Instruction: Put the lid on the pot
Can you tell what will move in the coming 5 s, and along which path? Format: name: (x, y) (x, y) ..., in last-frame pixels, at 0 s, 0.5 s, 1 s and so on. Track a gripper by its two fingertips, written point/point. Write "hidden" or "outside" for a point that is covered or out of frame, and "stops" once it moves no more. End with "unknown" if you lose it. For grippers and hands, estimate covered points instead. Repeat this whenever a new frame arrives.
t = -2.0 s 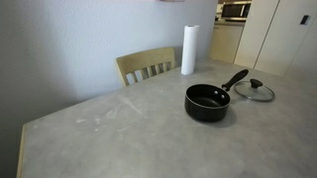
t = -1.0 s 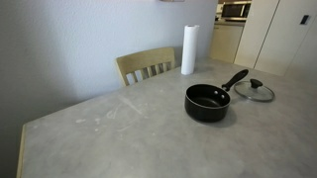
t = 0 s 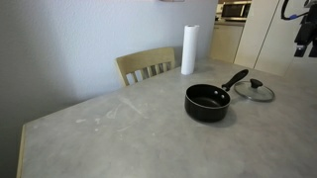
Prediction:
black two-finger gripper: (298, 56)/(312, 57) (272, 65)/(288, 65) (259, 75)/(275, 75) (257, 81)/(272, 78) (254, 81)/(268, 78) (250, 83)/(263, 82) (247, 85)/(257, 86) (249, 83)/(258, 85) (250, 82)/(265, 82) (252, 81)/(271, 79) (254, 83)/(270, 81)

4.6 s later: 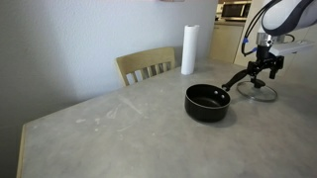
glass lid with black knob: (257, 90) (257, 90) (257, 90) (257, 90) (258, 90) (258, 90) (255, 84) (254, 69) (255, 56) (249, 51) (232, 59)
black two-finger gripper: (253, 81)/(272, 78) (254, 84)/(270, 81) (256, 87)/(267, 85) (254, 86)/(271, 83) (256, 86)/(270, 83) (258, 87)/(267, 84) (255, 82)/(263, 79) (254, 67)/(261, 64) (256, 54)/(263, 50) (250, 48)/(258, 45) (232, 55)/(241, 51)

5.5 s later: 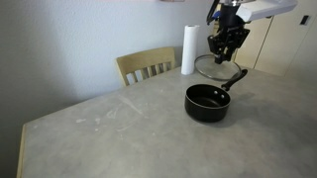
glass lid with black knob: (218, 67) (204, 80) (196, 92) (199, 90) (204, 85) (205, 87) (208, 90) (208, 92) (208, 94) stops
black two-finger gripper: (218, 63)/(227, 60) (204, 76)/(213, 73) (194, 88)/(204, 85) (197, 87)/(208, 85) (203, 81)/(213, 80) (204, 83)/(214, 82) (205, 86)/(217, 85) (205, 88)/(218, 88) (205, 91)/(219, 91) (201, 95)/(221, 96) (195, 97)/(222, 97)

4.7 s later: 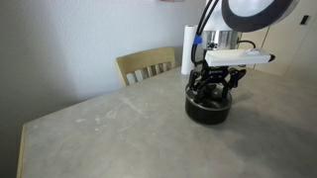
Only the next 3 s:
black two-finger gripper: (197, 99)/(223, 100) (193, 96)/(221, 95) (197, 89)/(222, 89) (202, 89)/(221, 89) (206, 89)/(219, 89) (204, 90)/(222, 91) (202, 92)/(225, 92)

